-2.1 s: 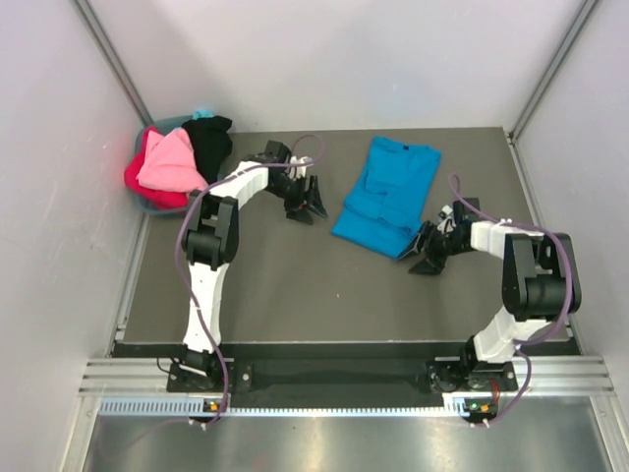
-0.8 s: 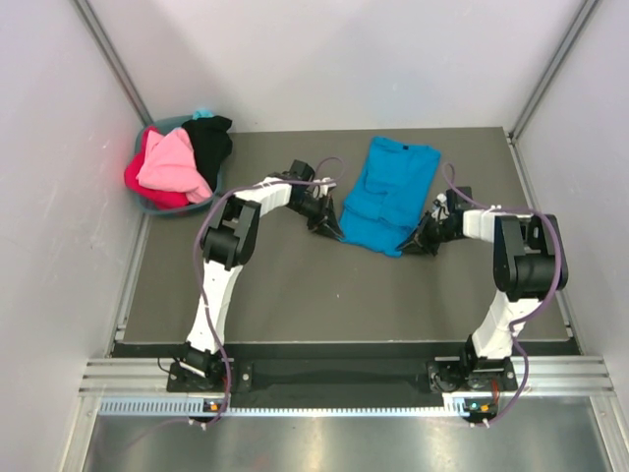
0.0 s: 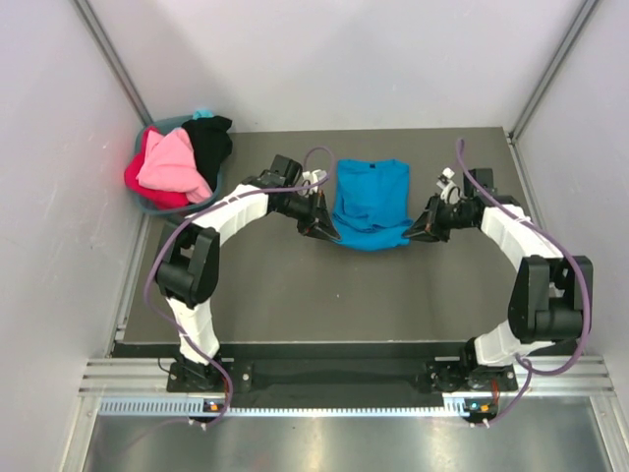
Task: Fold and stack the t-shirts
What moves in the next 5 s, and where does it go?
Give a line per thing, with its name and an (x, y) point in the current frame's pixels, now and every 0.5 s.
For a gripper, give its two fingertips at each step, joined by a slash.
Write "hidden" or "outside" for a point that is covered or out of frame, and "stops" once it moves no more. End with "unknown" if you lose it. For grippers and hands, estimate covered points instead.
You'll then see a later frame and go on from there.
blue t-shirt: (371, 205) (371, 208) (372, 199) (372, 199) (372, 207) (371, 203) (371, 196) (371, 190) stops
robot's left gripper: (340, 239)/(340, 239) (340, 241)/(340, 241) (351, 193)/(351, 193) (342, 206)/(342, 206) (338, 226)/(338, 226) (337, 217)/(337, 217) (348, 186)/(348, 186) (351, 160)/(352, 160) (327, 153)/(348, 152) (324, 177)/(342, 178) (314, 191)/(330, 191)
robot's right gripper: (404, 236)/(404, 236) (403, 249)/(403, 249) (409, 198)/(409, 198) (405, 206)/(405, 206) (396, 256)/(397, 256) (397, 226)/(397, 226) (405, 185)/(405, 185) (404, 171)/(404, 171) (415, 162)/(425, 171) (411, 184)/(421, 195) (391, 188)/(401, 199)

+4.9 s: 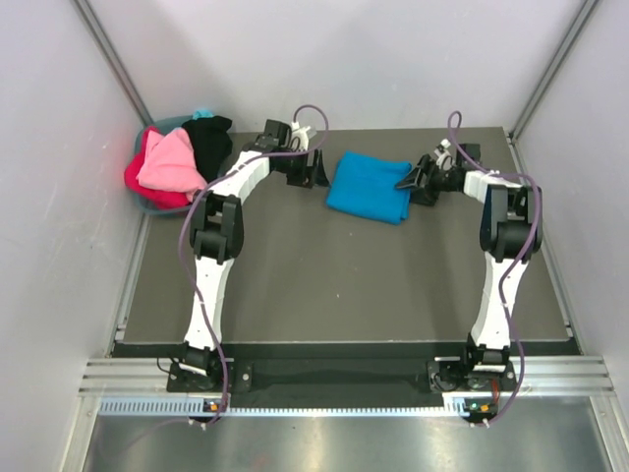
blue t-shirt: (371, 188) (368, 188) (376, 196) (413, 227) (455, 258) (490, 281) (511, 294) (521, 300) stops
robot's left gripper: (314, 187)/(331, 187) (323, 196)/(336, 196) (313, 204)/(327, 202) (281, 194)/(299, 195) (279, 191)/(297, 193) (281, 192)/(299, 194) (282, 193)/(300, 194) (282, 195)/(299, 196) (282, 195)/(300, 196) (273, 157)/(300, 162) (265, 146)/(294, 151)
robot's right gripper: (395, 189)/(404, 200) (386, 193)/(390, 199) (396, 205)/(397, 205) (435, 228)/(436, 228) (480, 267)/(482, 267) (513, 284)/(515, 284) (538, 304)/(540, 304) (548, 305)/(550, 305) (547, 282)/(587, 278) (468, 193)/(503, 184) (395, 157)/(426, 148)

